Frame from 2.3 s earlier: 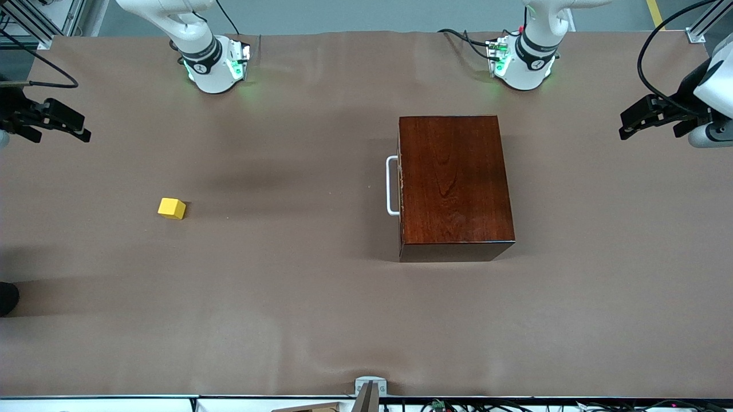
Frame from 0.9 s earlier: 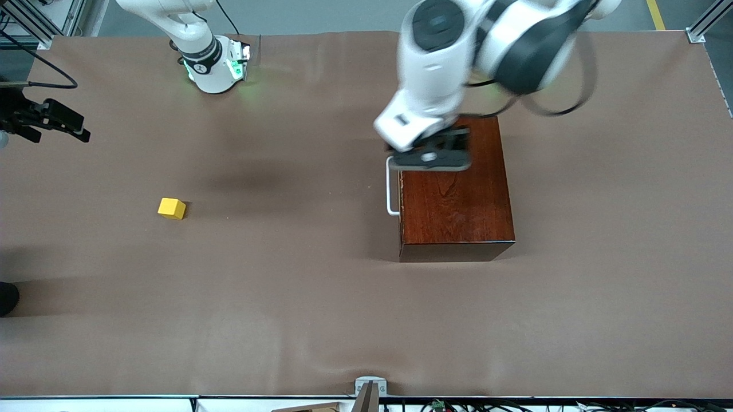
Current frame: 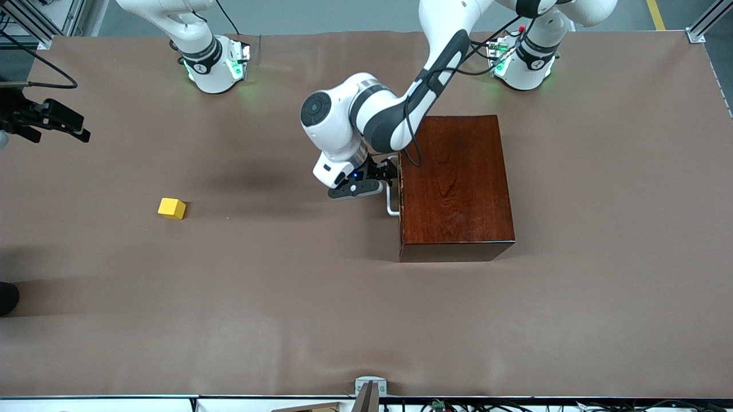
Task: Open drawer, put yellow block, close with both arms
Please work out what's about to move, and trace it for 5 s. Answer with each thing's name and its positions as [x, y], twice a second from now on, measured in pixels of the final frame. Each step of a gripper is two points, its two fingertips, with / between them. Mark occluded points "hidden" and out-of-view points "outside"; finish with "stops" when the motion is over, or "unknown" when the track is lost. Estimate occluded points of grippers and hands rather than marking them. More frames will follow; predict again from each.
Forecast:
wooden drawer with white handle: [448, 185] [440, 185] [429, 185] [418, 185] [411, 185] [402, 185] [396, 185] [397, 185] [402, 185] stops
robot's left gripper: [357, 189]/[388, 183] [361, 193]/[390, 186] [342, 192]/[372, 183] [329, 192]/[360, 183] [322, 192]/[353, 182] [312, 193]/[343, 182] [306, 192]/[336, 181] [327, 185]/[358, 171] [368, 188]/[406, 171] [491, 190]/[536, 172] [568, 185]/[619, 175]
robot's right gripper: [41, 138]/[87, 138] [41, 138]/[87, 138] [41, 138]/[87, 138] [41, 138]/[87, 138] [41, 138]/[87, 138] [35, 141]/[80, 142] [38, 153]/[82, 155] [45, 166]/[88, 169] [59, 183]/[100, 186] [82, 190]/[120, 196] [116, 205]/[149, 211]

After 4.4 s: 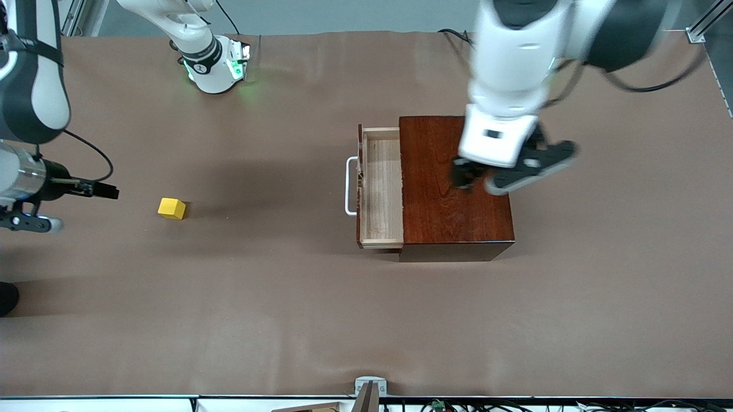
yellow block: [172, 208] [172, 208] [172, 208] [172, 208] [173, 208] [176, 205] [202, 190] [252, 178] [295, 174] [336, 170] [370, 168]
robot's left gripper: [466, 191]/[509, 172] [560, 185]/[610, 174] [581, 186]/[630, 179] [610, 174]/[662, 171] [635, 145]/[687, 142] [614, 141]/[665, 141] [613, 141]/[664, 141] [611, 141]/[662, 141] [604, 141]/[655, 141] stops
robot's right gripper: [76, 189]/[114, 194] [110, 203]/[143, 209] [134, 204]/[164, 210] [141, 202]/[170, 208] [149, 203]/[176, 208] [161, 203]/[177, 206] [190, 186]/[206, 192] [245, 170]/[260, 182] [291, 163]/[302, 180] [342, 157]/[348, 177] [370, 155]/[375, 174]

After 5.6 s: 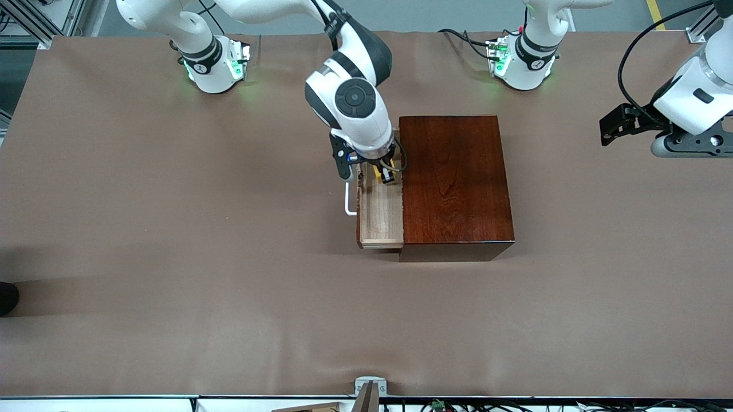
wooden drawer with white handle: [407, 185] [407, 185] [407, 185] [407, 185] [407, 185] [407, 185] [407, 185] [407, 185] [417, 185] [436, 185] [447, 185]
robot's left gripper: [604, 142]/[655, 142] [604, 142]/[655, 143] [606, 142]/[657, 142] [600, 138]/[652, 140] [507, 148]/[554, 144] [364, 181]/[399, 165] [288, 190]/[315, 171] [299, 192]/[322, 174] [326, 200]/[347, 179] [353, 208]/[373, 184] [364, 212]/[382, 187]
robot's right gripper: [384, 159]/[389, 177] [384, 168]/[388, 185] [374, 161]/[381, 193] [333, 173]/[340, 210] [240, 176]/[261, 211] [161, 172]/[193, 198] [88, 151]/[132, 161] [62, 144]/[107, 146] [57, 141]/[102, 139] [39, 145]/[86, 141] [39, 145]/[87, 141]

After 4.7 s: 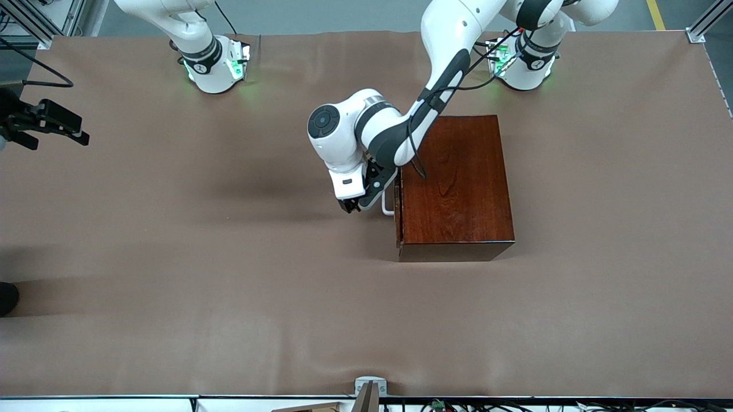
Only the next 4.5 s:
robot's left gripper: [358, 209]/[377, 185] [364, 212]/[382, 188] [341, 210]/[362, 187] [348, 219]/[372, 194] [462, 217]/[491, 189] [550, 194]/[589, 176] [593, 161]/[641, 154] [616, 139]/[666, 138] [613, 122]/[664, 120] [621, 123]/[672, 120]

